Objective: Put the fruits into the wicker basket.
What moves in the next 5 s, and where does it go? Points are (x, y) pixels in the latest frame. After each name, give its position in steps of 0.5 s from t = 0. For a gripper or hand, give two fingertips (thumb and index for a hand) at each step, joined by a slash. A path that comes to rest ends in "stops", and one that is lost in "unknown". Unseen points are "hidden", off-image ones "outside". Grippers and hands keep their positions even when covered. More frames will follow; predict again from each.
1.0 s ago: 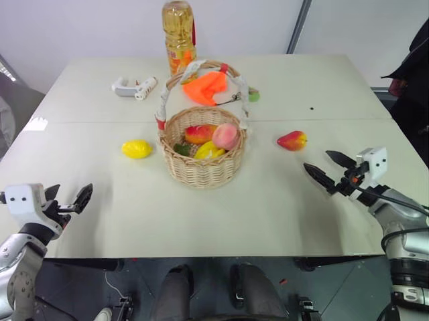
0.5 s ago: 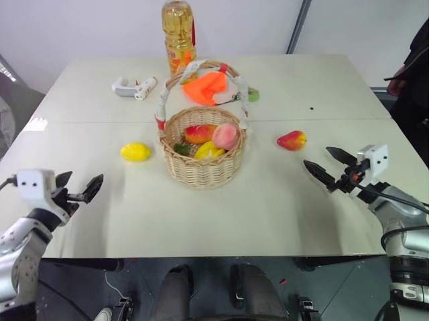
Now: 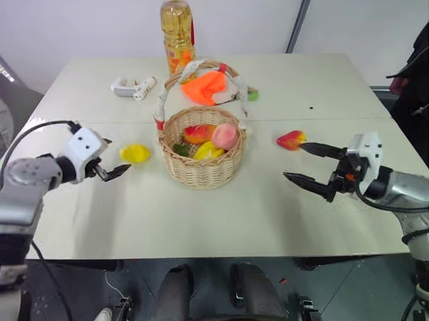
yellow lemon: (135, 154) (135, 153) (117, 142) (200, 122) (184, 143) (182, 143) (182, 143) (182, 143) (180, 141) stops
red and yellow pear: (292, 140) (293, 139) (294, 139) (296, 140) (292, 140) (292, 139) (290, 133) (259, 147) (202, 144) (185, 148) (187, 150)
left gripper: (112, 142)/(131, 165) (134, 144)/(144, 162) (119, 133)/(132, 149) (196, 115)/(214, 129) (192, 126)/(212, 148) (204, 138)/(223, 163) (208, 139)/(226, 167) (155, 146)/(176, 167) (159, 144)/(180, 166) (169, 142)/(189, 164) (173, 141)/(194, 163)
right gripper: (283, 173)/(299, 145) (262, 184)/(273, 152) (249, 183)/(259, 147) (235, 175)/(246, 138) (267, 144)/(288, 122) (279, 143)/(297, 132) (284, 140)/(297, 130) (254, 159)/(268, 139) (210, 147)/(228, 122) (236, 129)/(256, 109) (240, 114)/(251, 109)
human hand: (391, 88)/(396, 94) (389, 86)/(394, 92) (390, 86)/(395, 92) (388, 91)/(393, 96) (385, 90)/(391, 96) (384, 88)/(390, 94) (384, 88)/(390, 94) (383, 90)/(389, 96) (385, 92)/(390, 98) (382, 95)/(389, 101) (384, 103)/(392, 109)

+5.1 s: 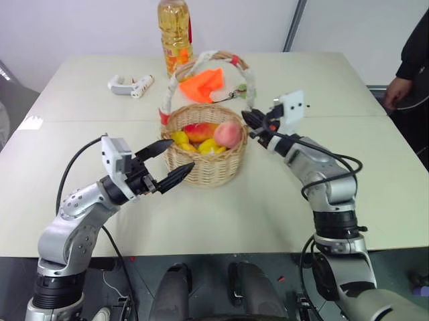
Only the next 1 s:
yellow lemon: (179, 140) (235, 128) (291, 117)
red and yellow pear: (188, 150) (243, 139) (297, 129)
wicker basket: (206, 133) (263, 126) (319, 118)
pink peach: (228, 134) (283, 131) (337, 128)
red-orange mango: (200, 132) (256, 125) (313, 120)
yellow starfruit: (211, 148) (263, 141) (315, 134)
left gripper: (174, 140)/(195, 162) (169, 143)/(190, 164) (162, 147)/(182, 165)
right gripper: (241, 111)/(250, 109) (300, 121)/(319, 119) (357, 134)/(387, 131)
human hand: (385, 104)/(392, 110) (392, 101)/(398, 106) (399, 94)/(404, 98)

